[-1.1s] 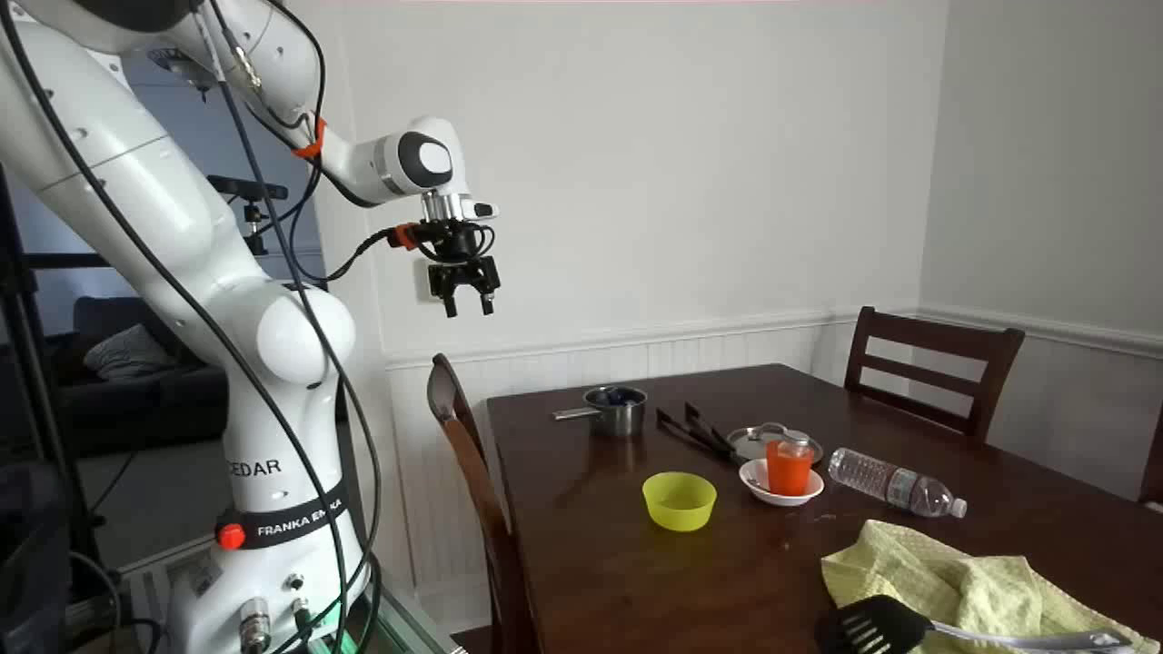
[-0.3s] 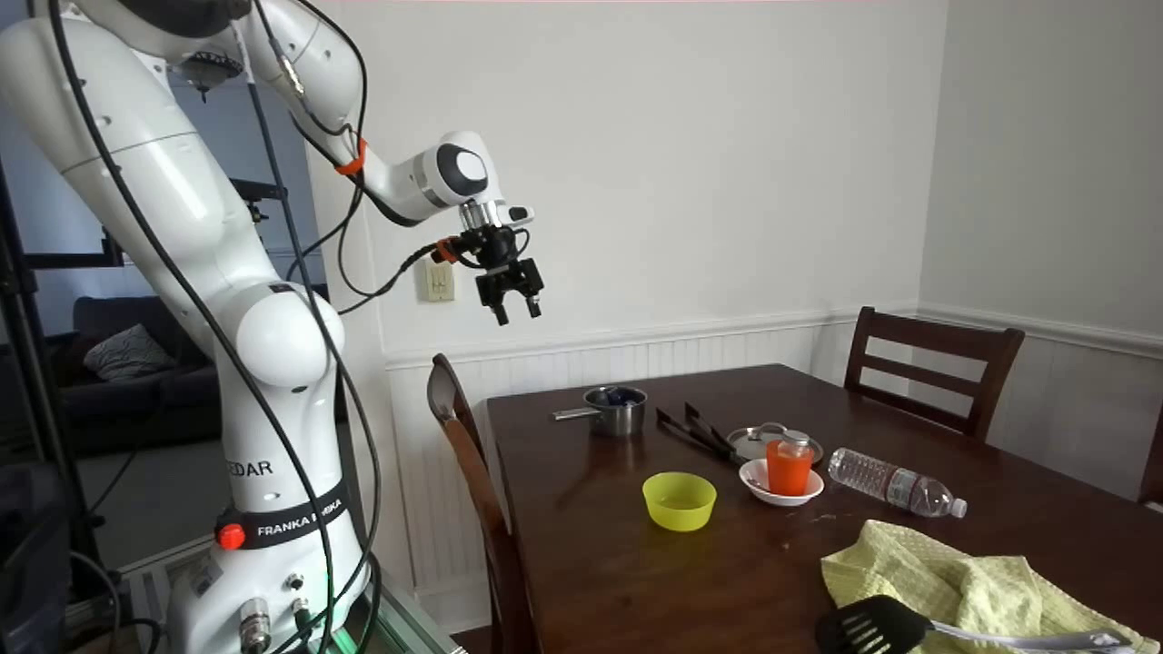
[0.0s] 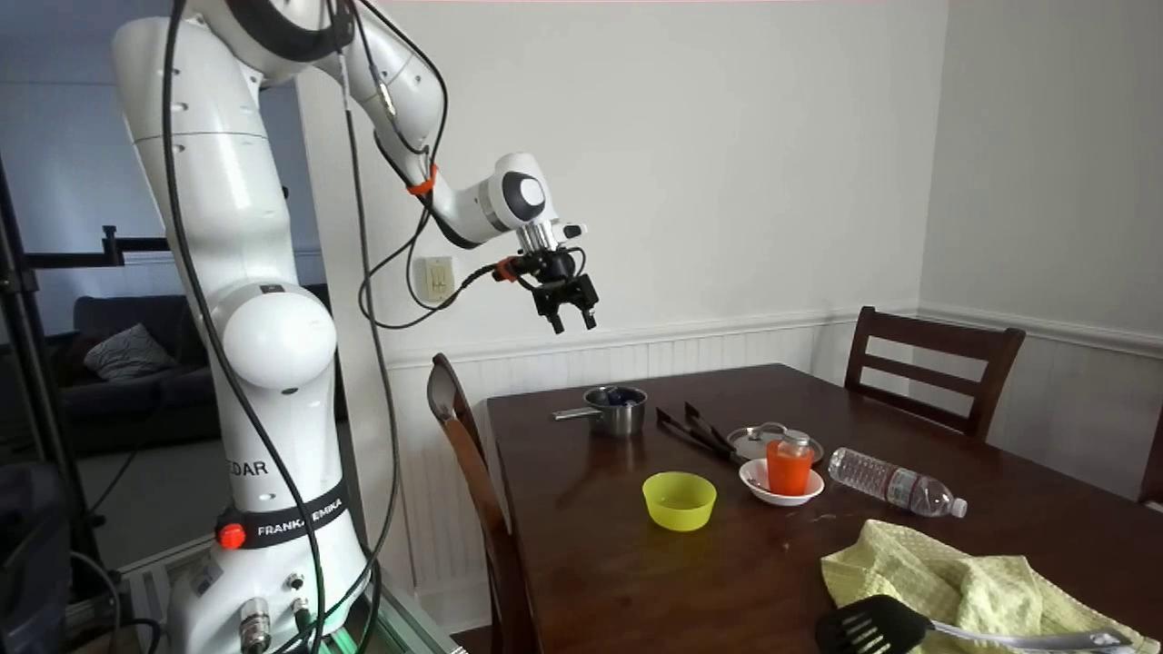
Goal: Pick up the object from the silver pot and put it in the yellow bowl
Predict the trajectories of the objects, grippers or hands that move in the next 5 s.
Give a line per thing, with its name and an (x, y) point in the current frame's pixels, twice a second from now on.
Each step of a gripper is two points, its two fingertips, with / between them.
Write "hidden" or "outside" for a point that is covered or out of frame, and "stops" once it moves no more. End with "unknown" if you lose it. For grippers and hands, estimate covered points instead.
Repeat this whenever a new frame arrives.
blue and white packet: (616, 405) (616, 405) (616, 405) (616, 405) (616, 405) (616, 405) (618, 402) (623, 397) (627, 391) (635, 400) (645, 419)
gripper: (591, 327)/(561, 332) (623, 348)/(594, 348) (624, 361)/(596, 359) (640, 393)/(610, 391) (629, 379)/(599, 378) (629, 393)/(607, 391) (620, 401)/(614, 400) (615, 368)/(611, 367) (623, 353)/(620, 352) (611, 393)/(609, 392) (615, 399)/(613, 398)

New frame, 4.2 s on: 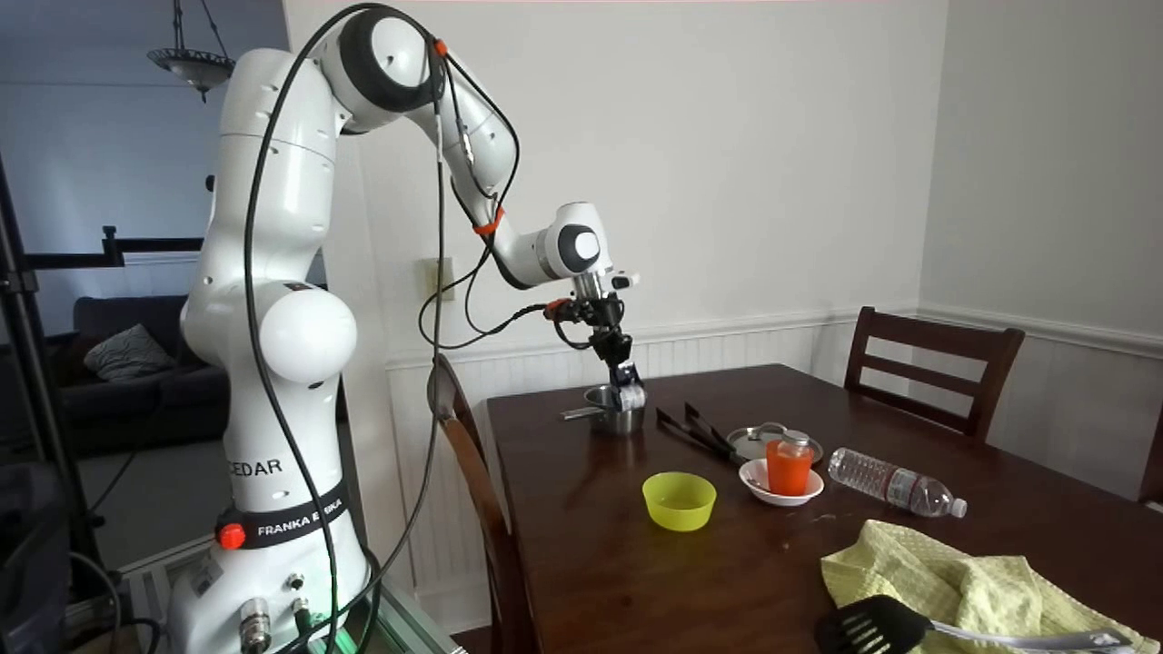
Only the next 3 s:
blue and white packet: (629, 389) (639, 408) (649, 426) (660, 446) (671, 467) (675, 477) (670, 481)
gripper: (622, 377)/(619, 377) (611, 391)/(608, 390) (626, 411)/(624, 410) (658, 433)/(657, 431) (669, 454)/(669, 452) (672, 464)/(672, 462) (664, 461)/(664, 454)

